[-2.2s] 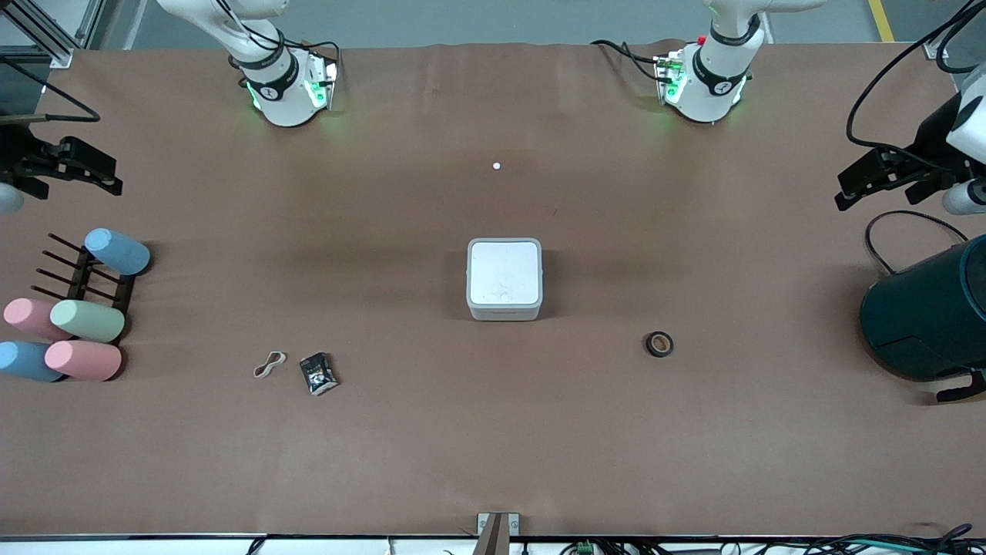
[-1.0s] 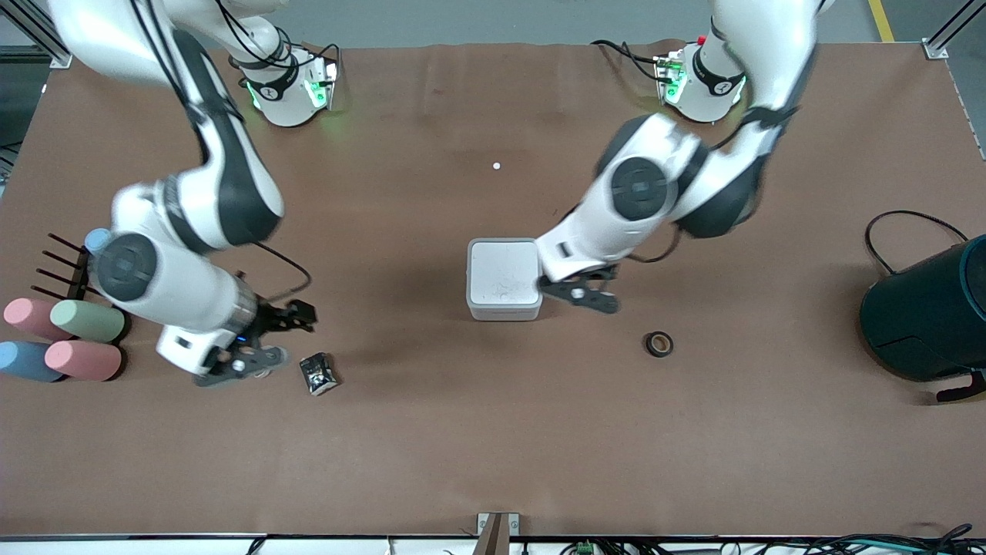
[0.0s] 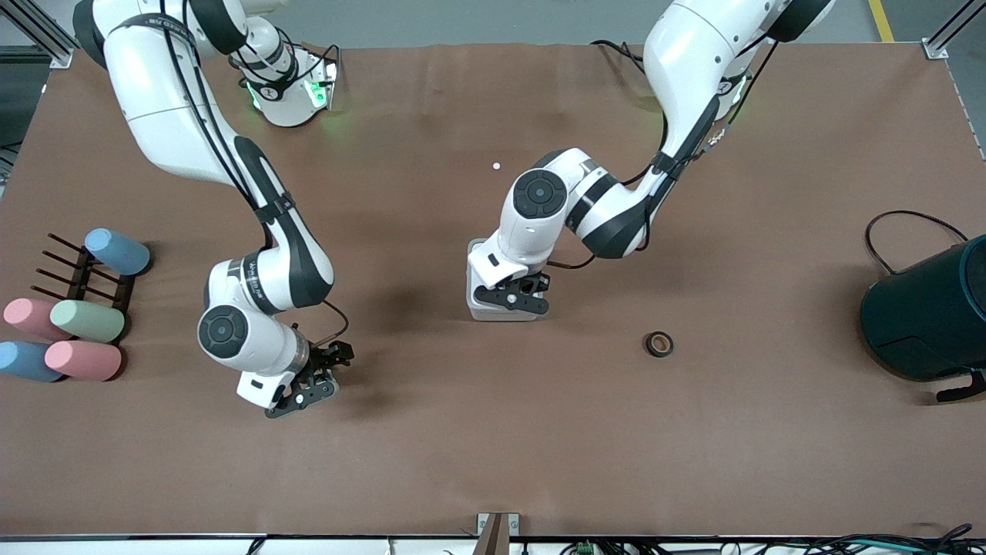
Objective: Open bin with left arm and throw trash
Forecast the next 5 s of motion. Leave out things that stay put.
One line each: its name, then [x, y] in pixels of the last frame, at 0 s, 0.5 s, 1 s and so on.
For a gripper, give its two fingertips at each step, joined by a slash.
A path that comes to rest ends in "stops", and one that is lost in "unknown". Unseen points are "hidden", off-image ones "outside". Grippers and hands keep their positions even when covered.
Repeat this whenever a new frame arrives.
white bin lid: [504, 273] [504, 238] stops
small black packet: [319, 373] [319, 373] [319, 373] [320, 372] [341, 360] [450, 299] [474, 285] [494, 274] [501, 269] stops
robot's left gripper: [509, 293]/[509, 293] [591, 307]/[592, 308] [680, 346]/[702, 356] [643, 340]/[682, 355] [641, 336]/[677, 349] [646, 340]/[668, 348] [643, 338]/[667, 345] [627, 332]/[651, 337] [584, 315]/[608, 318] [541, 299]/[566, 300] [519, 283]/[543, 283]
robot's right gripper: [305, 378]/[345, 362] [305, 377]/[344, 362] [305, 380]/[341, 366] [320, 375]/[330, 371] [344, 360]/[353, 357] [456, 297]/[465, 296] [476, 280]/[486, 281] [492, 273]/[502, 273] [479, 271]/[514, 271] [429, 297]/[474, 300] [300, 353]/[345, 350]

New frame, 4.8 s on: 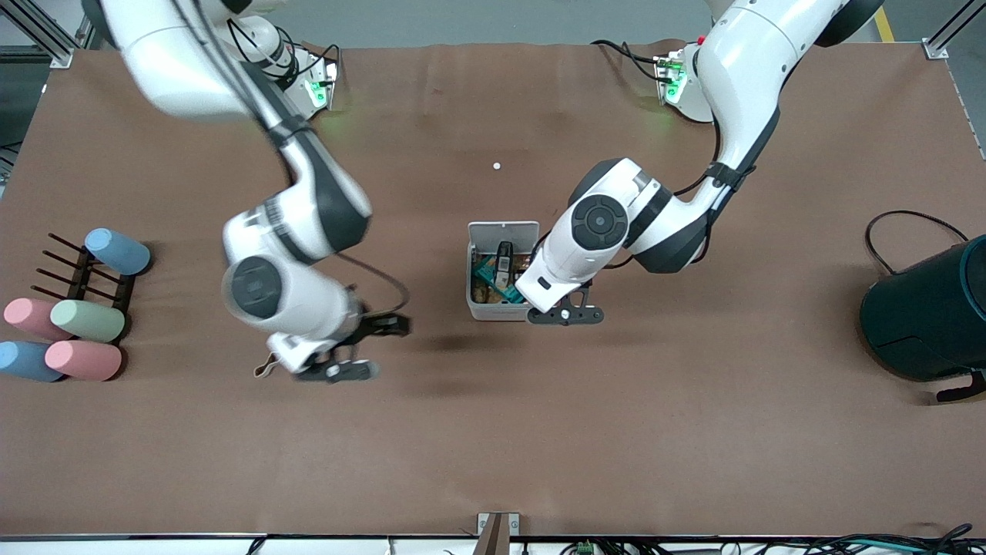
pale looped band: [270, 364] [270, 364] [270, 364] [270, 364] [270, 364] [270, 364] [270, 364] [271, 365] [300, 336] hidden hidden
robot's left gripper: [528, 290]/[552, 290] [513, 281]/[537, 281] [515, 282]/[538, 283] [515, 288]/[558, 287] [515, 292]/[559, 291] [535, 293]/[582, 289] [663, 301]/[717, 293] [781, 241]/[844, 239] [817, 194]/[884, 191] [837, 195]/[903, 191] [832, 197]/[898, 193]
robot's right gripper: [355, 334]/[401, 332] [260, 360]/[304, 359] [226, 376]/[267, 373] [233, 371]/[273, 368] [248, 360]/[285, 356] [252, 362]/[284, 359] [264, 365]/[268, 365] [270, 364]/[272, 364] [311, 332]/[313, 332] [422, 273]/[425, 272] [462, 267]/[464, 267]

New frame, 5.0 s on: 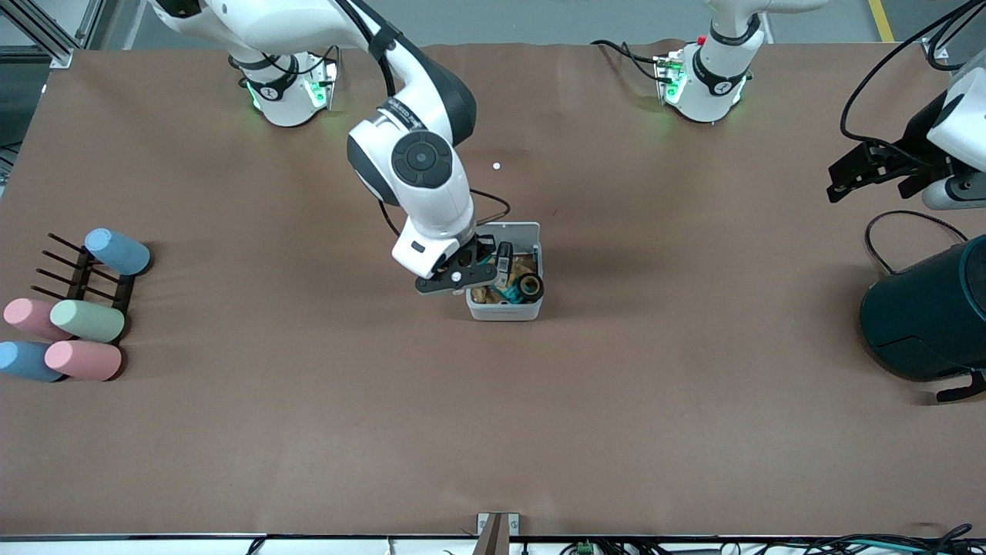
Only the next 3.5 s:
robot's right gripper: [462, 267]/[464, 267] [475, 266]/[478, 266] [479, 265]/[484, 263] [470, 266]/[492, 261] [441, 276]/[468, 270] [292, 312]/[342, 295] [99, 252]/[166, 239] [20, 186]/[95, 181]

